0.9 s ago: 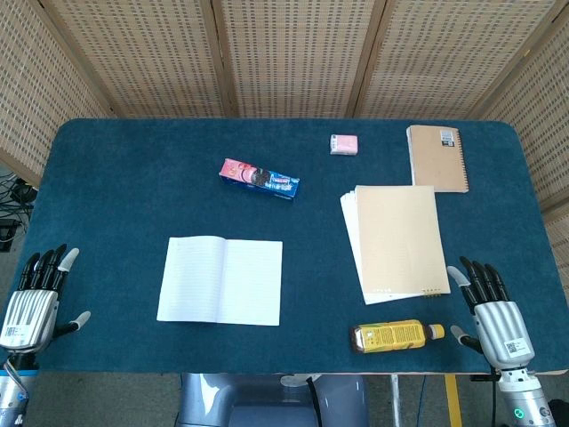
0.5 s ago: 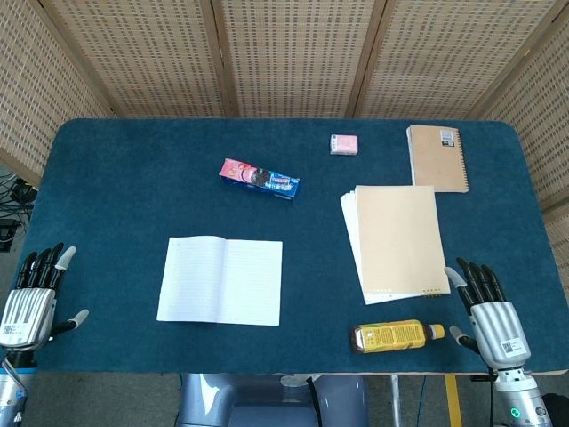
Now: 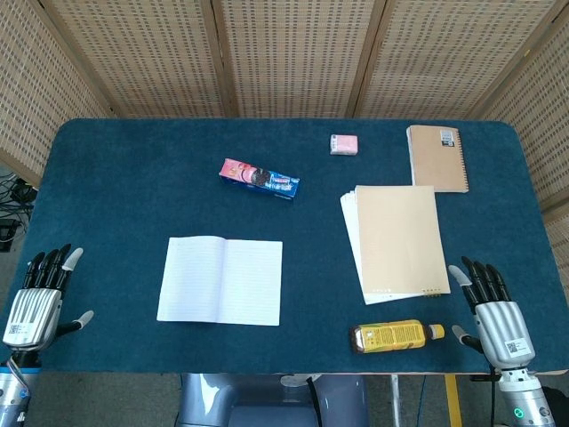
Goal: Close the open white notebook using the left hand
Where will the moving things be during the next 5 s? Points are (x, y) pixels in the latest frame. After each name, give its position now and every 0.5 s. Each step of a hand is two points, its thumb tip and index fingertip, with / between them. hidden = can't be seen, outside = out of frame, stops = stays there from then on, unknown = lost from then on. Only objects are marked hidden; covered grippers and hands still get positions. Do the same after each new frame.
white notebook with yellow spine: (221, 280) (221, 280) (221, 280) (221, 280) (221, 280) (221, 280) (221, 280) (225, 271) (231, 270) (240, 272) (248, 275)
left robot hand: (92, 313)/(81, 250) (122, 322)/(124, 261) (152, 326)/(165, 269) (167, 326)/(183, 274) (175, 324)/(192, 272) (180, 325)/(198, 276) (181, 322)/(199, 274) (181, 309)/(201, 268) (184, 303)/(207, 258) (195, 299)/(223, 251) (213, 300)/(244, 255)
right robot hand: (454, 327)/(450, 267) (458, 326)/(456, 265) (461, 325)/(460, 263) stops

